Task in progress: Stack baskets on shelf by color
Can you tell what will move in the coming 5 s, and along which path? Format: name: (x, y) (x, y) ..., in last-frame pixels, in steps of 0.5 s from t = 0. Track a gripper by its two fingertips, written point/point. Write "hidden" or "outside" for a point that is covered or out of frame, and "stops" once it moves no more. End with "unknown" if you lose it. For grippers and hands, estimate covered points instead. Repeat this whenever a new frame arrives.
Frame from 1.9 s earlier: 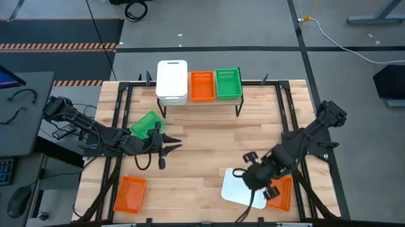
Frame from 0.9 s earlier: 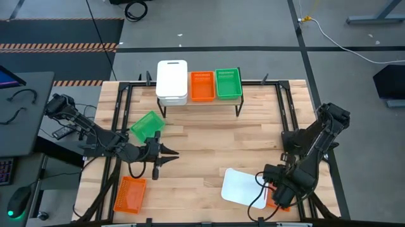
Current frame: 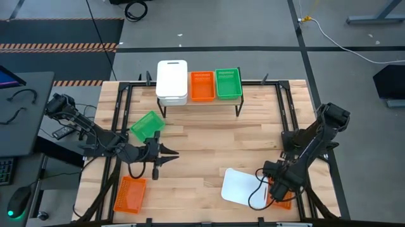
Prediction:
orange plastic basket: (280, 192) (278, 182) (268, 156) (266, 153) (266, 153) (266, 153) (266, 153) (271, 153) (268, 144) (241, 125) (215, 95)
white plastic basket: (245, 188) (244, 188) (241, 182) stops
robot's right gripper: (277, 174)/(279, 168) (266, 168)/(268, 162) (255, 145)/(258, 140) (255, 153)/(257, 146) (268, 174)/(269, 165) (270, 175)/(271, 165) (268, 173)/(269, 165) (266, 168)/(266, 167) (266, 158)/(266, 158) (238, 143)/(238, 143) (215, 113)/(215, 112)

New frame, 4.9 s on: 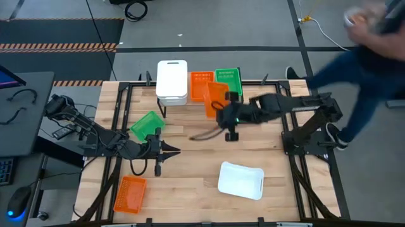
orange plastic basket: (217, 100) (205, 74) (200, 71) (202, 76) (203, 80) (204, 85) stops
robot's left gripper: (180, 150)/(180, 152) (182, 142)/(182, 145) (183, 139)/(183, 141) (182, 140)/(182, 142) (182, 140)/(182, 142) (182, 141)/(182, 143) (182, 141)/(182, 143) (182, 142)/(182, 144) (180, 148)/(180, 151) (174, 158)/(174, 161) (149, 147)/(150, 150)
robot's right gripper: (218, 118)/(218, 117) (205, 93)/(205, 93) (198, 85)/(198, 85) (200, 89)/(200, 89) (200, 93)/(200, 93) (203, 95)/(203, 94) (203, 95)/(203, 92) (205, 107)/(205, 104) (207, 142)/(206, 138) (200, 157)/(199, 153) (213, 154)/(213, 151)

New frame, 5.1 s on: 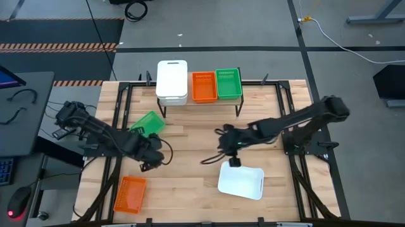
green plastic basket: (147, 126) (147, 126) (147, 126) (147, 126) (147, 126) (147, 126) (161, 131) (184, 134) (193, 138) (196, 142) (196, 142)
robot's left gripper: (147, 148)/(148, 150) (140, 142)/(141, 148) (133, 136)/(132, 144) (141, 135)/(138, 143) (142, 139)/(140, 146) (144, 140)/(143, 146) (153, 148)/(153, 149) (181, 149)/(182, 149) (188, 152)/(189, 155) (173, 141)/(172, 147) (179, 141)/(175, 145)
robot's right gripper: (218, 152)/(217, 148) (228, 151)/(227, 148) (228, 150)/(227, 147) (228, 151)/(228, 147) stops

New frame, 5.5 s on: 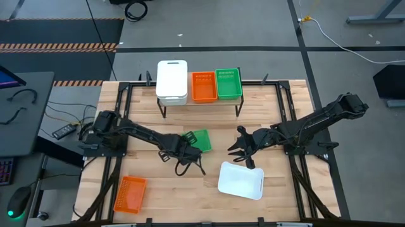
green plastic basket: (196, 142) (199, 141) (202, 141) (204, 141) (205, 142) (206, 142) (206, 140) (205, 139) (205, 140) (209, 122) (227, 81)
robot's left gripper: (183, 142)/(177, 146) (183, 152)/(183, 152) (198, 155)/(198, 155) (203, 150)/(203, 153) (188, 138)/(188, 146) (189, 138)/(190, 144) (187, 139)/(187, 146) stops
robot's right gripper: (228, 154)/(227, 151) (228, 154)/(227, 150) (226, 153)/(225, 150) (218, 156)/(217, 150) (216, 157)/(215, 150) (204, 156)/(204, 150) (200, 159)/(201, 153) (203, 154)/(204, 150) (204, 154)/(204, 154) (210, 140)/(210, 140) (225, 100)/(225, 100)

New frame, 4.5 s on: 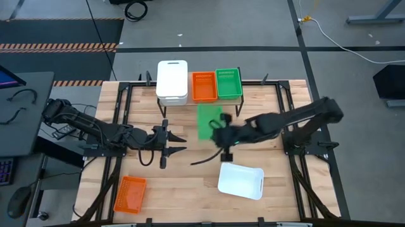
green plastic basket: (209, 122) (227, 81) (229, 77) (228, 77) (228, 81) stops
robot's right gripper: (210, 140)/(210, 140) (225, 100)/(225, 100) (230, 93)/(230, 92) (230, 91)/(230, 91) (229, 96)/(229, 96) (229, 98)/(229, 98) (229, 99)/(229, 97) (229, 95)/(230, 89) (230, 106)/(230, 99) (251, 145)/(247, 140) (262, 176)/(256, 171)

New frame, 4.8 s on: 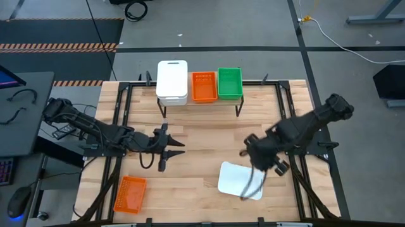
white plastic basket: (241, 180) (241, 180) (241, 180) (235, 179) (216, 158) (200, 144) (194, 144) stops
robot's left gripper: (185, 146)/(185, 152) (186, 152)/(186, 157) (190, 157)/(190, 162) (189, 158)/(190, 164) (190, 158)/(190, 164) (190, 160)/(190, 166) (190, 163)/(190, 170) (194, 165)/(195, 171) (192, 161)/(194, 166) (192, 161)/(194, 170) (195, 161)/(196, 164)
robot's right gripper: (262, 166)/(256, 160) (265, 185)/(259, 180) (267, 189)/(261, 185) (257, 190)/(254, 187) (226, 177)/(226, 177) (203, 165)/(203, 164) (195, 169)/(194, 164) (230, 165)/(229, 159) (247, 170)/(246, 164) (250, 170)/(249, 164) (246, 167)/(246, 161)

